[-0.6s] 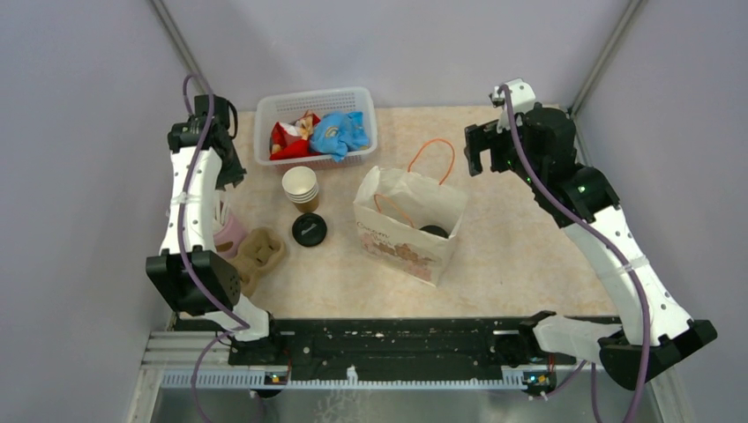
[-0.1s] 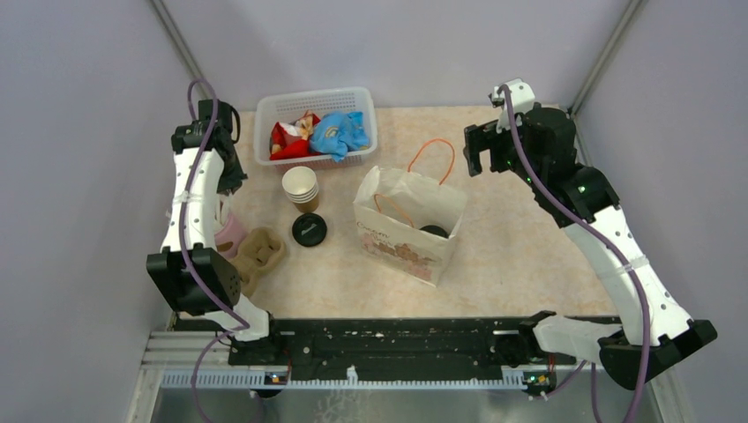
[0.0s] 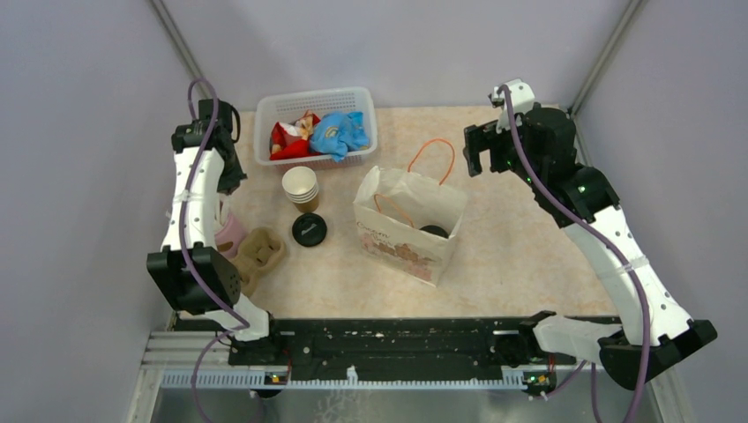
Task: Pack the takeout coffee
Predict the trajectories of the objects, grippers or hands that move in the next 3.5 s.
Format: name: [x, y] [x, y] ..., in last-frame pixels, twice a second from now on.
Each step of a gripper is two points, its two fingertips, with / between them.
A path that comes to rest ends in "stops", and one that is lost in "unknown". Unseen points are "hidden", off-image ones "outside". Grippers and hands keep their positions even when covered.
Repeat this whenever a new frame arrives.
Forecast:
white wrapped straw: [217, 210] [213, 207] [212, 196] [289, 132] [350, 160] [370, 183] [389, 213] [389, 213]
robot's left gripper: [227, 191]/[227, 191] [216, 177]/[216, 177] [200, 143]/[200, 143] [257, 133]/[257, 133] [311, 167]/[311, 167] [344, 154]/[344, 154] [347, 136]/[364, 130] [305, 111]/[333, 119]
robot's right gripper: [466, 149]/[505, 135] [465, 152]/[503, 138] [471, 161]/[510, 147] [486, 175]/[526, 163] [494, 187]/[534, 177] [489, 192]/[528, 183] [490, 184]/[531, 179] [507, 167]/[550, 168]

